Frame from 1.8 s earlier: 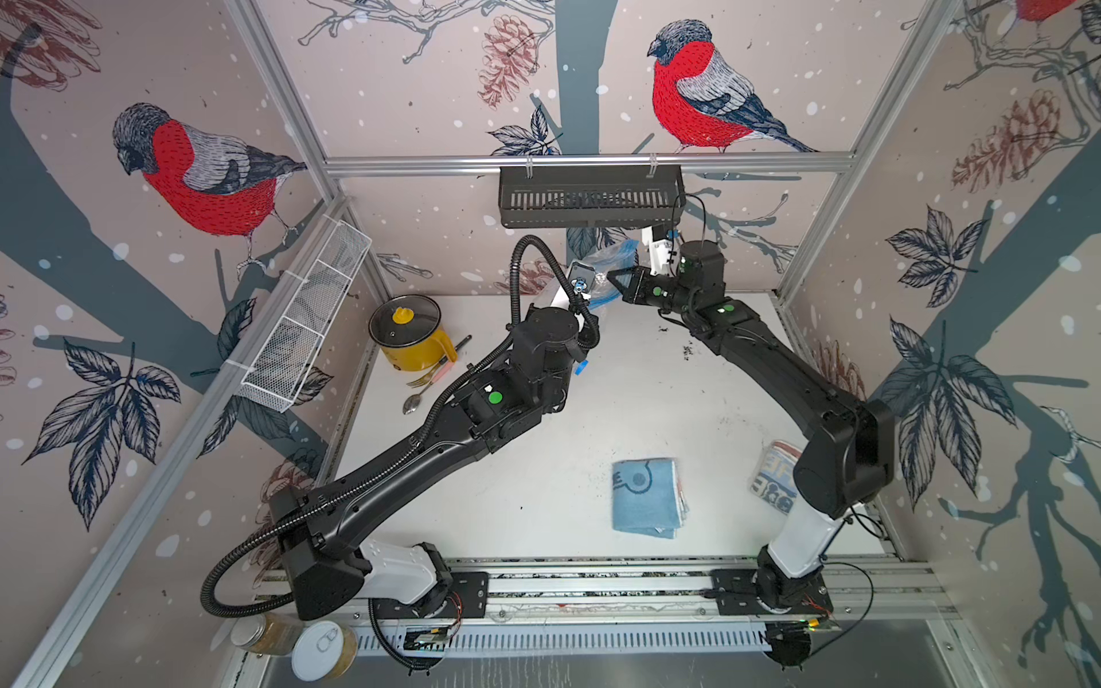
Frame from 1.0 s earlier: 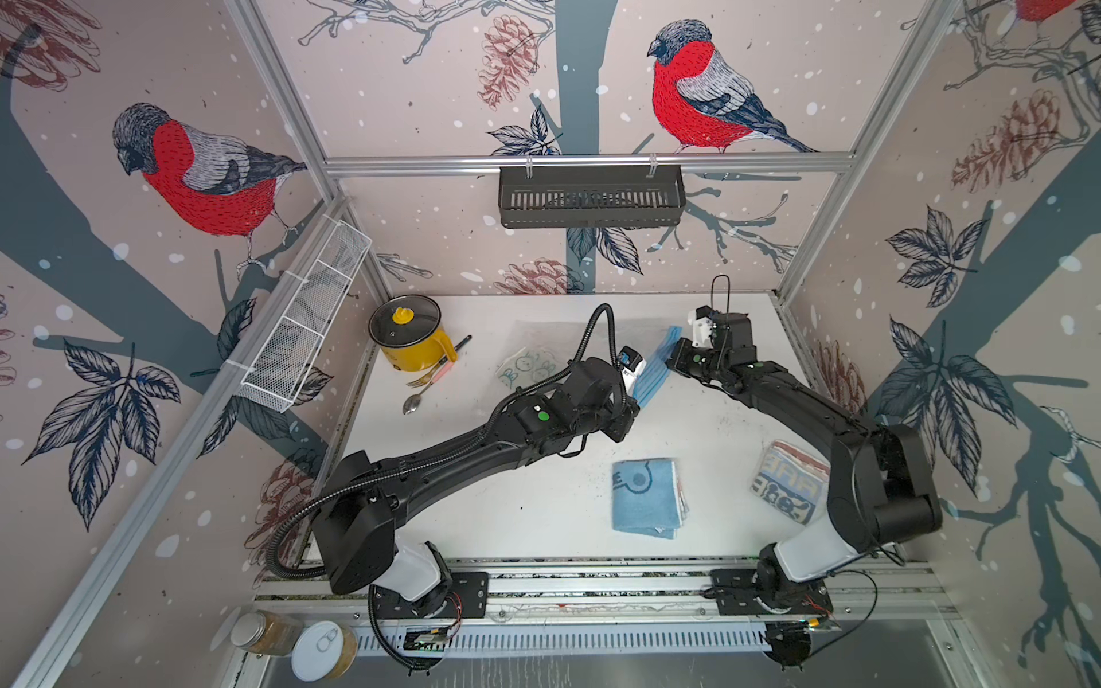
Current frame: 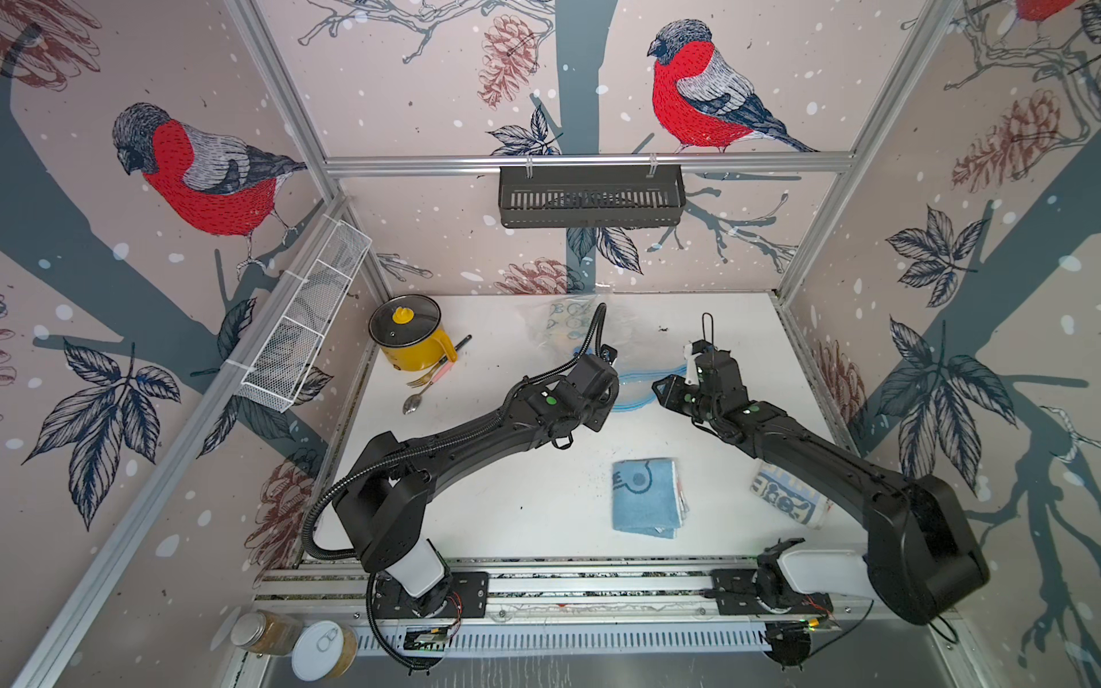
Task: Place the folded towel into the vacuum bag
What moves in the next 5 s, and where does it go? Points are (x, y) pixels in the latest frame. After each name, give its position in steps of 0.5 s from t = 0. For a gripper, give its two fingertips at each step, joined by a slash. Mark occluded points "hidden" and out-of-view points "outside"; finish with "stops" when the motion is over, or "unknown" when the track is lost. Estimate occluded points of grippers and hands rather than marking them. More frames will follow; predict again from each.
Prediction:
white towel with blue and orange print: (793, 483) (793, 483) (793, 483) (793, 483) (738, 447) (693, 418) stops
robot's left gripper: (595, 396)/(595, 396) (581, 391)/(581, 391) (578, 396)/(578, 396) (576, 395)/(576, 396) (573, 394)/(573, 394) (569, 389)/(570, 389) (562, 384)/(562, 384) stops
robot's right gripper: (653, 385)/(663, 388) (674, 379)/(702, 390) (767, 410)/(803, 444) (786, 465)/(819, 504) (722, 425)/(755, 456) (707, 386)/(750, 403) (668, 415)/(708, 408) (671, 419)/(709, 424) (661, 376)/(695, 400) (676, 381)/(719, 384) (679, 408)/(718, 412)

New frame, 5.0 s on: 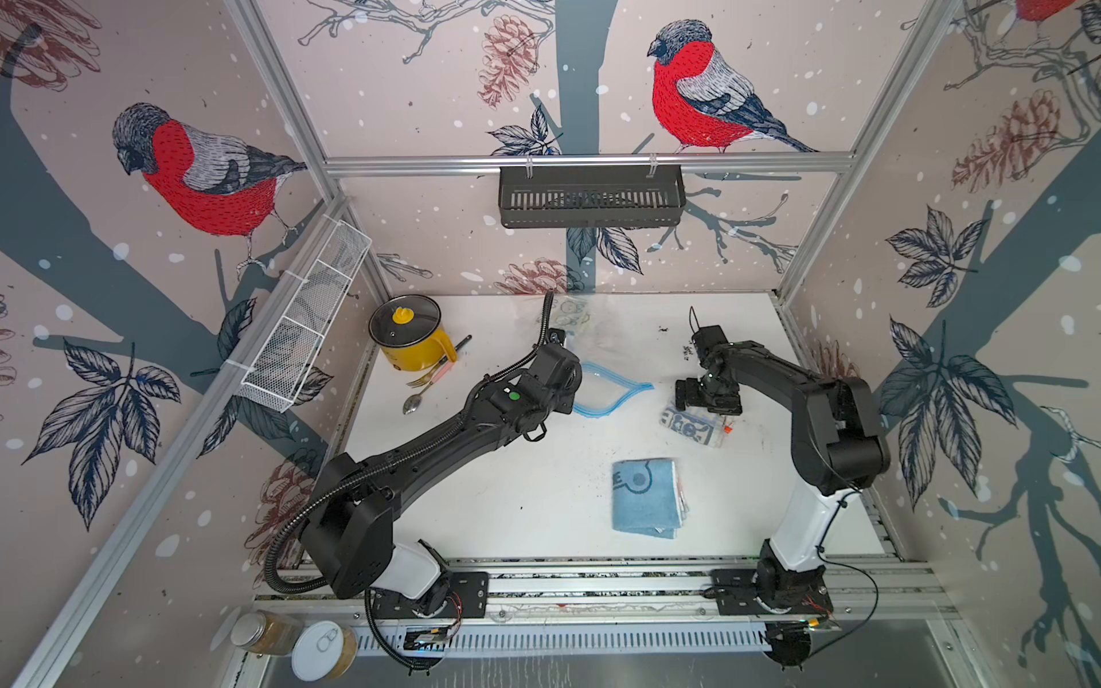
white towel with blue and orange print: (697, 415) (690, 410) (664, 411) (664, 411) (665, 411) (668, 412) (669, 414) (666, 410) (664, 402) (683, 397) (695, 393)
robot's right gripper: (679, 408)/(718, 412) (676, 400)/(710, 420) (666, 363)/(693, 395) (661, 397)/(698, 402) (654, 408)/(684, 413) (654, 393)/(686, 419) (683, 410)/(715, 432) (672, 421)/(695, 434) (676, 414)/(678, 415) (690, 399)/(692, 401) (708, 386)/(710, 387)

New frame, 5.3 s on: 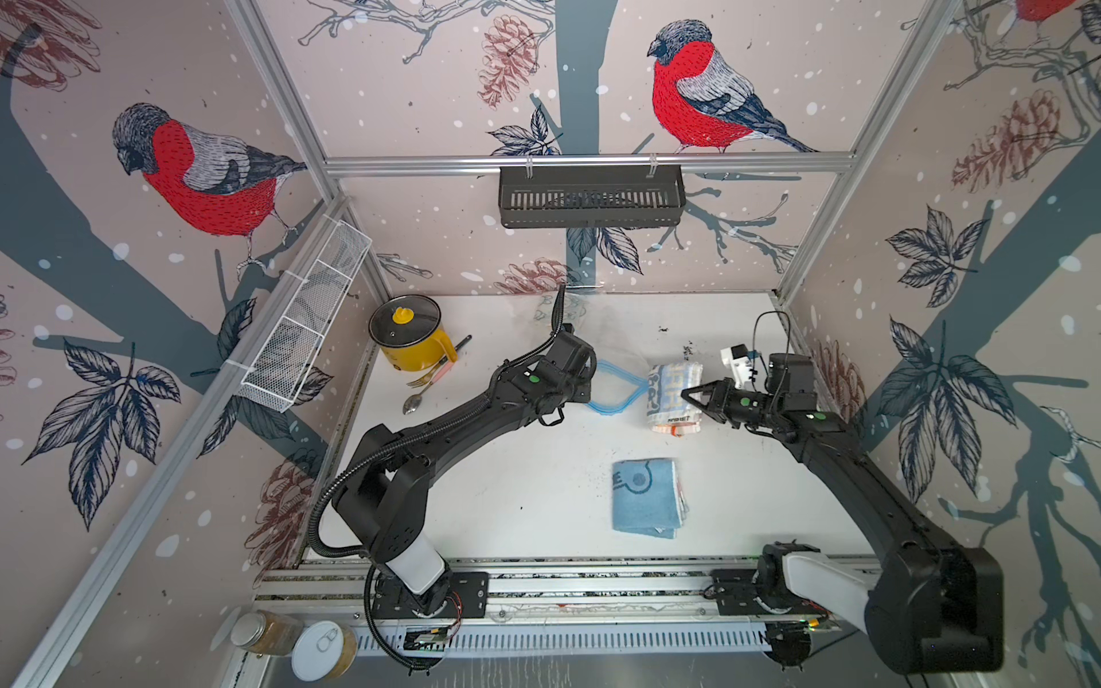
white towel with blue and orange print: (676, 397) (637, 420) (634, 405) (635, 392) (638, 374) (636, 368) (631, 372) (629, 373) (618, 373) (614, 373) hidden
pale green patterned towel: (563, 311) (561, 311) (559, 313) (558, 315) (556, 316) (543, 324) (528, 332) stops
robot's left gripper: (575, 379)/(575, 379) (582, 377)/(582, 377) (590, 382)/(590, 382) (598, 385)/(598, 385) (604, 383)/(604, 383) (606, 383)/(607, 383) (611, 380)/(611, 380) (609, 390)/(609, 390) (614, 390)/(614, 390) (611, 387)/(611, 387) (609, 379)/(609, 379)
robot's right gripper: (683, 393)/(684, 395) (645, 416)/(646, 417) (643, 401)/(644, 402) (651, 384)/(651, 386) (651, 379)/(651, 381) (641, 360)/(642, 362) (629, 365)/(630, 368) (645, 368)/(648, 371) (619, 372)/(621, 375) (628, 370)/(639, 388) (645, 382)/(659, 398)

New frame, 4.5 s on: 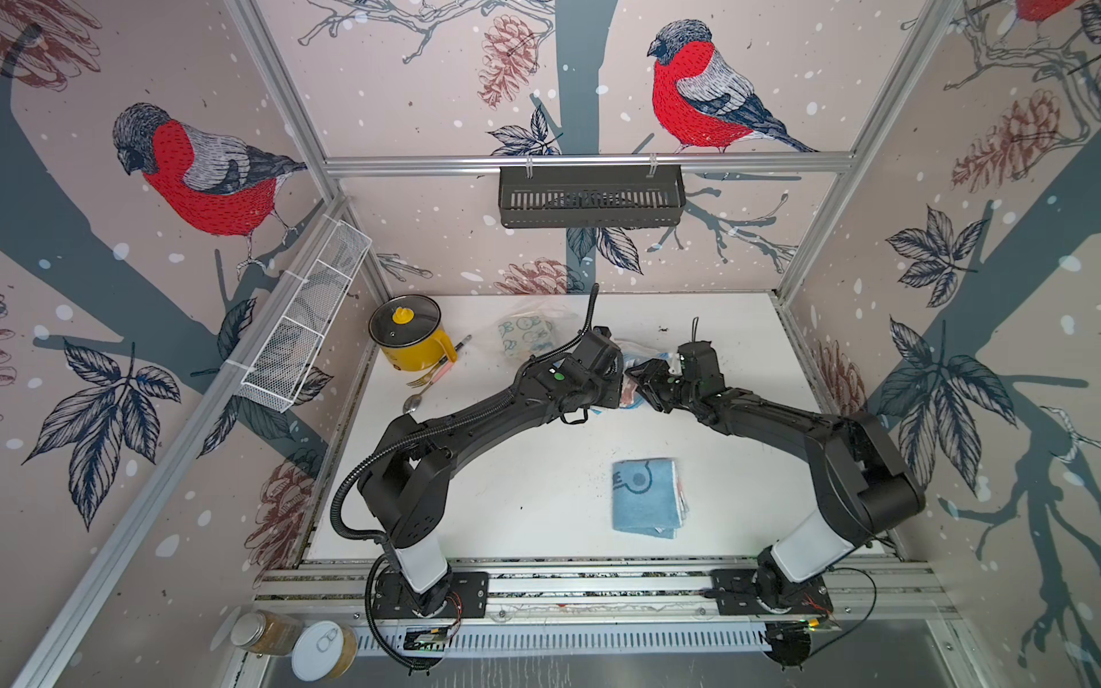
white towel with blue and orange print: (614, 373) hidden hidden hidden hidden hidden hidden hidden (588, 361) (583, 362) (578, 360)
pale green patterned towel: (528, 335) (529, 335) (531, 336) (521, 348) (515, 358) (513, 358) (520, 362) (532, 366) (553, 338) (549, 328) (547, 322)
robot's left gripper: (612, 387)/(612, 387) (609, 381)/(609, 381) (609, 373)/(609, 373) (610, 351)/(610, 351) (606, 340)/(607, 340) (616, 400)/(616, 400) (621, 384)/(621, 384) (632, 360)/(632, 360) (608, 406)/(608, 406) (584, 402)/(584, 402) (573, 401)/(573, 401)
robot's right gripper: (626, 371)/(636, 386) (645, 379)/(658, 396) (633, 383)/(641, 390) (627, 368)/(627, 368) (624, 356)/(625, 356) (634, 368)/(637, 370) (638, 372)/(639, 373) (653, 361)/(654, 361) (655, 384)/(661, 388) (657, 390)/(687, 402) (624, 475)/(657, 472)

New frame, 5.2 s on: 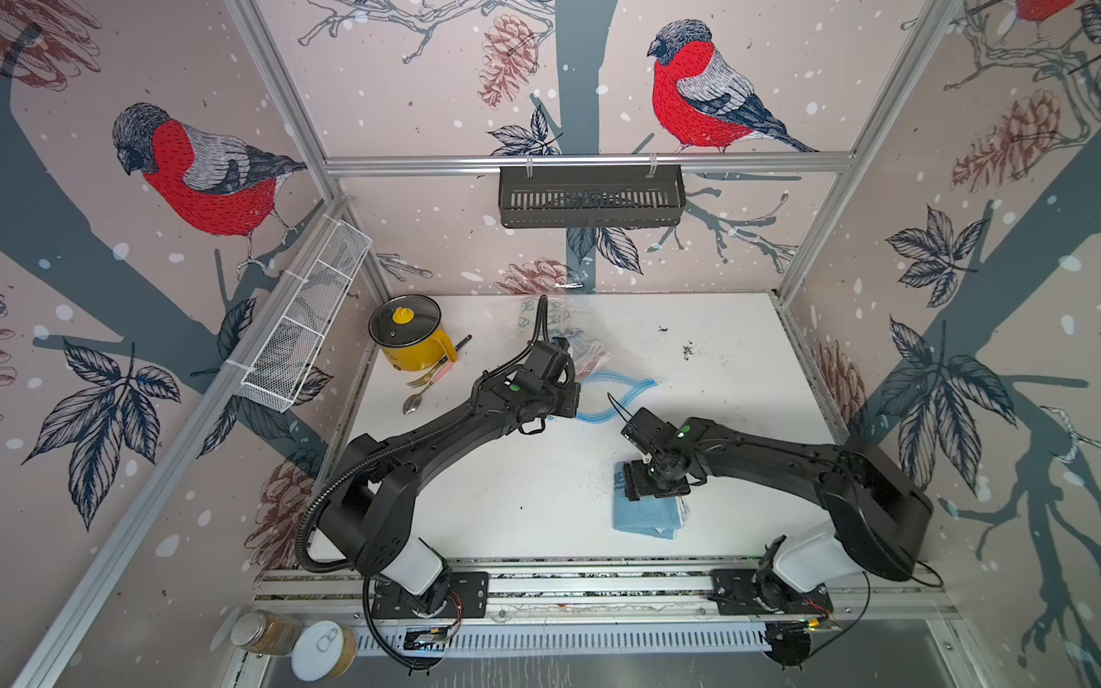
folded blue towel: (649, 497) (659, 470) (686, 459) (685, 459) (674, 459) (668, 458) (669, 459) (667, 448) (662, 431) (653, 418) (634, 416)
robot's left gripper: (571, 396)/(571, 396) (568, 394)/(568, 394) (571, 396)/(571, 396) (573, 399)/(573, 399) (573, 398)/(573, 398) (573, 399)/(573, 399) (573, 399)/(573, 399) (572, 399)/(573, 399) (573, 394)/(573, 394) (586, 392)/(586, 392) (598, 394)/(598, 394)
robot's right gripper: (627, 493)/(660, 490) (646, 453)/(678, 470) (700, 433)/(731, 456) (700, 467)/(729, 486) (689, 466)/(717, 483) (678, 464)/(705, 483) (682, 477)/(698, 489) (669, 462)/(672, 463) (680, 428)/(683, 429) (666, 425)/(668, 427) (644, 425)/(646, 426)

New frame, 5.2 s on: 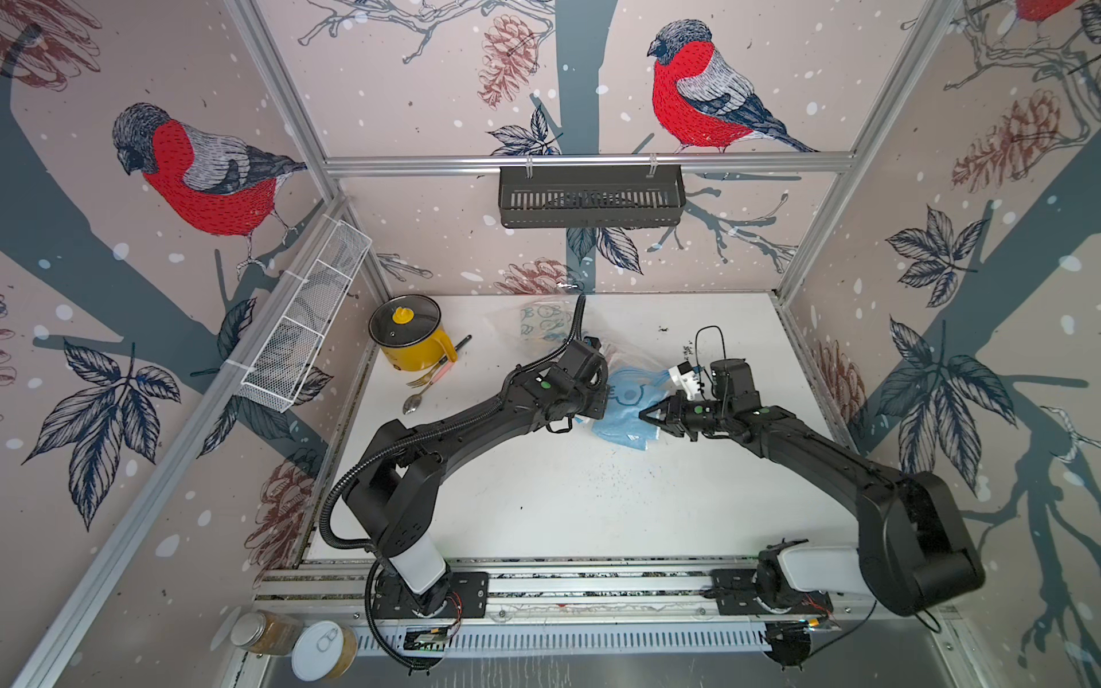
clear vacuum bag with blue zipper: (580, 353) (579, 354) (578, 354) (576, 354) (576, 354) (567, 359) (563, 361) (563, 361) (560, 364) stops
white towel with blue and orange print: (588, 359) (587, 359) (587, 359) hidden hidden (561, 359) (556, 359) stops
folded blue towel: (630, 408) (628, 397) (626, 387) (623, 387) (621, 392) (609, 391) (604, 390) (604, 392) (598, 395) stops
pale green patterned towel: (547, 322) (546, 324) (545, 325) (545, 327) (545, 327) (535, 330) (527, 332) (528, 332) (525, 332) (514, 336) (512, 340)
robot's right gripper: (641, 415)/(642, 416) (639, 400)/(640, 402) (634, 378)/(635, 380) (622, 384)/(623, 386) (626, 394)/(627, 396) (614, 391)/(616, 394) (613, 394)/(621, 406) (615, 399)/(622, 408) (604, 404)/(606, 407) (591, 404)/(593, 407) (603, 392)/(614, 408)

